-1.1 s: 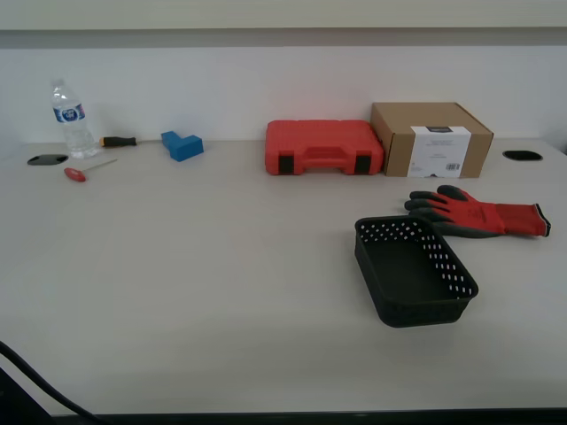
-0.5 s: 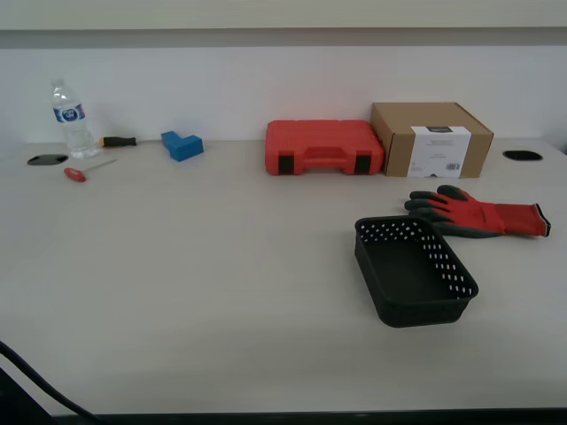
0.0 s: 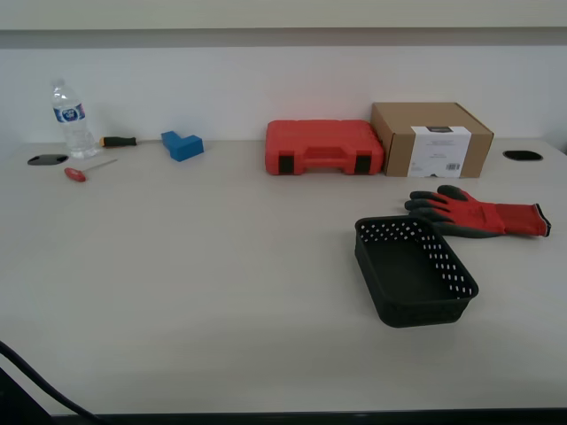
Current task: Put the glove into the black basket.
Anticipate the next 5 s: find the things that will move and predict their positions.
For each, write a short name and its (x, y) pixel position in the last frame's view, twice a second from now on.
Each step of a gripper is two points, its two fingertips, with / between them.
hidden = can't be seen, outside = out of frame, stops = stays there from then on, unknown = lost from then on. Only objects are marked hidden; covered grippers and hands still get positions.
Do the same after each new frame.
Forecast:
red and black work glove: (475, 214) (475, 214) (475, 214) (475, 214) (475, 214) (475, 214) (478, 215) (469, 195) (454, 173) (422, 167) (413, 223)
robot's right gripper: outside outside (513, 69)/(513, 69) (519, 137)/(519, 137) (506, 148)/(529, 147) (486, 171)/(506, 170) (478, 223)/(496, 222) (486, 219)/(486, 219) (465, 128)/(466, 128) (419, 152)/(420, 152) (415, 183)/(416, 183)

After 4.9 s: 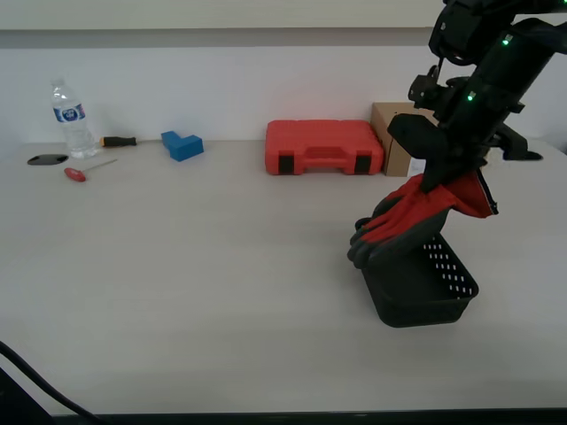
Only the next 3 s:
red and black work glove: (416, 215) (406, 240) (404, 241) (409, 251) stops
robot's right gripper: (420, 189)/(421, 189) (416, 222)/(416, 222) (414, 221)/(415, 221) (405, 203)/(416, 202) (407, 136)/(419, 135) stops

